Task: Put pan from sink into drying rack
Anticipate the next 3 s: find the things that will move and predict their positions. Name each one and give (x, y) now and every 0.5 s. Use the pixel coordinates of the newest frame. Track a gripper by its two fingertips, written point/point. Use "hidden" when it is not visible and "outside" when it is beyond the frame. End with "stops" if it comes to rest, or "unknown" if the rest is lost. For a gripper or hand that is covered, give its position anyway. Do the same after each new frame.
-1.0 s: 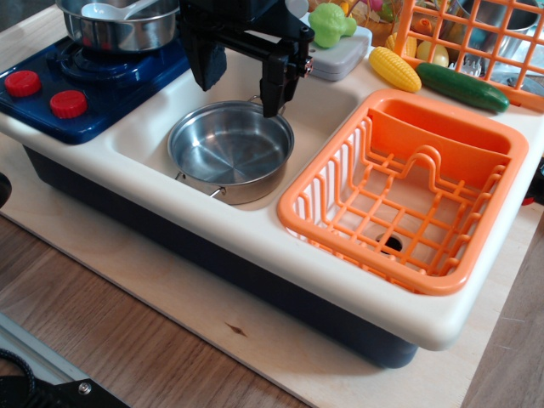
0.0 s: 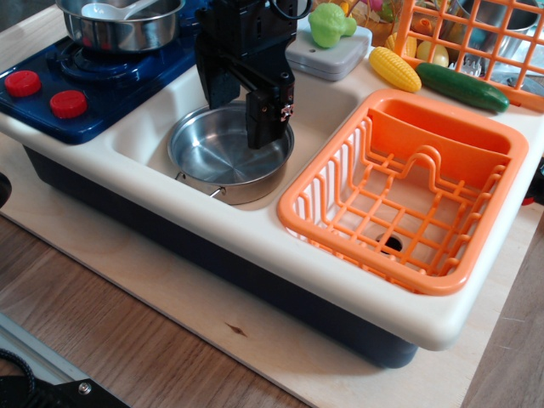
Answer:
small steel pan with two handles: (231, 151) (231, 151) (231, 151) (230, 150) (223, 141) (256, 99) (332, 98)
black robot gripper: (213, 110)/(254, 149) (223, 144)/(256, 188) (230, 167)/(255, 211) (235, 184)/(245, 203) (233, 171)/(238, 178) (281, 135)/(286, 142) (370, 141)/(376, 148)

